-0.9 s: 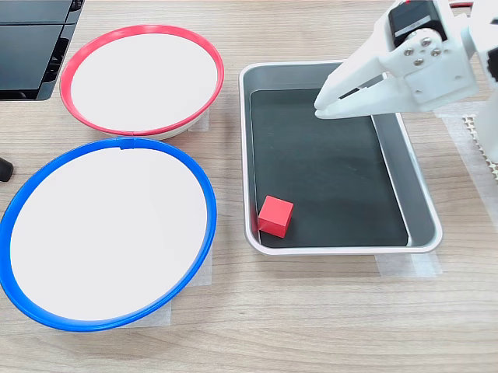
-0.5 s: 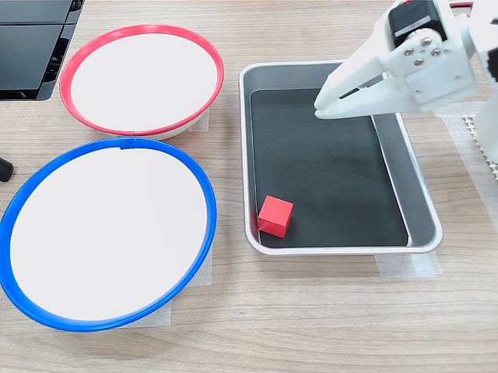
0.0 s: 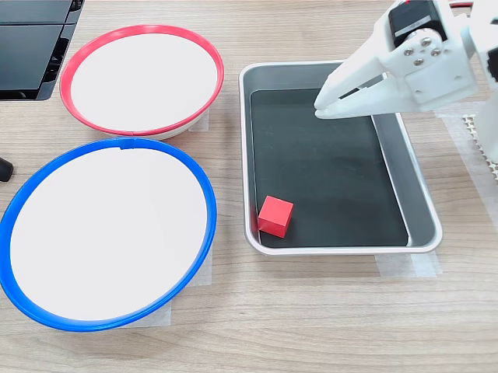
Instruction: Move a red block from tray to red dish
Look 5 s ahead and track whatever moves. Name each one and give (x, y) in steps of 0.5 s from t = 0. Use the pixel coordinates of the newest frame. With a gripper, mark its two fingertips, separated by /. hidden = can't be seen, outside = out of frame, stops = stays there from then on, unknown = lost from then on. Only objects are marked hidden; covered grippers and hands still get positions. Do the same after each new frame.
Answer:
red block: (275, 217) (275, 217) (275, 217) (275, 217) (275, 217) (275, 217) (275, 217) (283, 213) (258, 169) (164, 75) (146, 103)
white robot gripper: (316, 114)/(315, 106) (316, 118)/(315, 110) (270, 124)/(267, 116) (263, 148)/(261, 133) (281, 185)/(285, 157) (294, 218)/(301, 180) (280, 234)/(289, 194) (280, 237)/(289, 202) (252, 186)/(263, 163) (150, 84)/(172, 73) (138, 74)/(176, 52)

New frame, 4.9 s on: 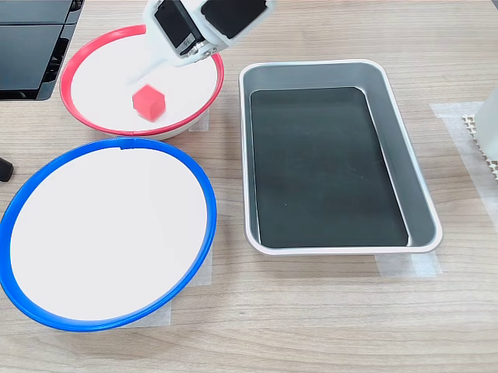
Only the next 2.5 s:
red block: (149, 103) (135, 104) (128, 104) stops
white robot gripper: (128, 83)/(171, 59) (177, 36)/(195, 24) (245, 49)/(247, 42) (309, 115)/(309, 106) (316, 120)/(315, 111) (316, 120)/(315, 111)

